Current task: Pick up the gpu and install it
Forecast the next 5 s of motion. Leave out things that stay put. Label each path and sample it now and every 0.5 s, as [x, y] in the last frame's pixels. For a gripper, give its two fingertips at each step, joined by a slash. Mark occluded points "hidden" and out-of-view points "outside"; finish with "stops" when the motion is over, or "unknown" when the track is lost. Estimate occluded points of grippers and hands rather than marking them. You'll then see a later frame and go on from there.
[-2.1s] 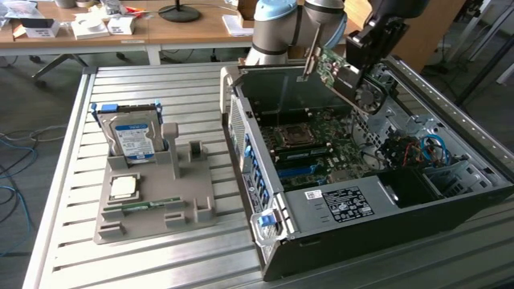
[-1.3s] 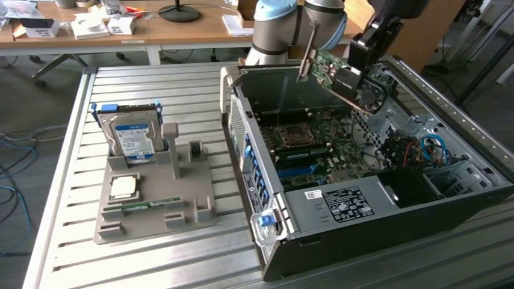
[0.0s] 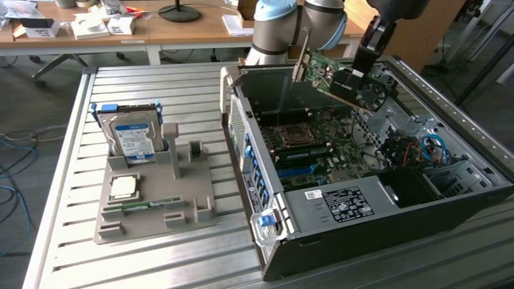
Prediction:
graphics card: [341, 79] [340, 80] [339, 81] [338, 82] [337, 83] [337, 84] [336, 85] [336, 86] stops

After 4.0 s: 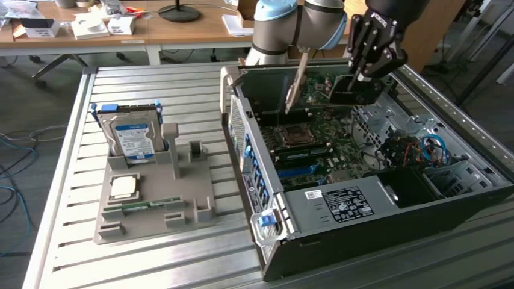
graphics card: [336, 88] [336, 89] [336, 90] [336, 92] [336, 94] [335, 96] [334, 97] [333, 99] [332, 102] [331, 105] [330, 108]
gripper: [350, 82]/[354, 88] [350, 83]/[354, 89] [350, 83]/[354, 89] [351, 85]/[356, 90] [350, 86]/[354, 92] [348, 90]/[353, 96] [348, 91]/[352, 97] [348, 91]/[352, 97] [346, 95]/[351, 101] [345, 98]/[349, 104] [343, 103]/[347, 109]

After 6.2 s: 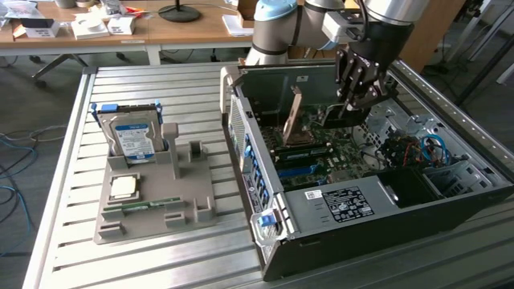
graphics card: [326, 116] [325, 118] [324, 120] [324, 121] [323, 122] [322, 124] [321, 127] [320, 129] [319, 131] [318, 133] [316, 135]
gripper: [340, 109]/[344, 115] [339, 111]/[343, 117] [338, 114]/[342, 120] [338, 114]/[342, 120] [338, 115]/[342, 121] [337, 118]/[340, 124] [336, 120]/[339, 126] [336, 121]/[339, 127] [335, 123]/[338, 129] [333, 125]/[337, 131] [332, 128]/[335, 134]

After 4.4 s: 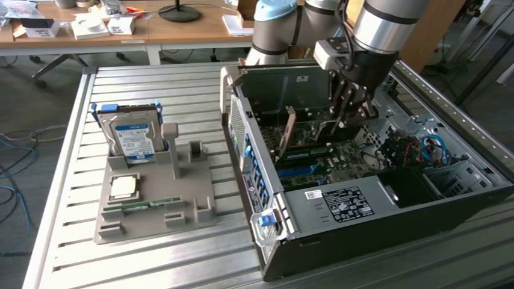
graphics card: [318, 132] [317, 135] [315, 136] [315, 137] [313, 137] [312, 138] [311, 138] [310, 140] [309, 142] stops
gripper: [333, 125]/[337, 131] [332, 127]/[336, 133] [331, 129]/[334, 135] [331, 129]/[334, 135] [330, 129]/[333, 135] [328, 130]/[332, 136] [327, 130]/[331, 136] [326, 132]/[329, 138] [325, 134]/[328, 140] stops

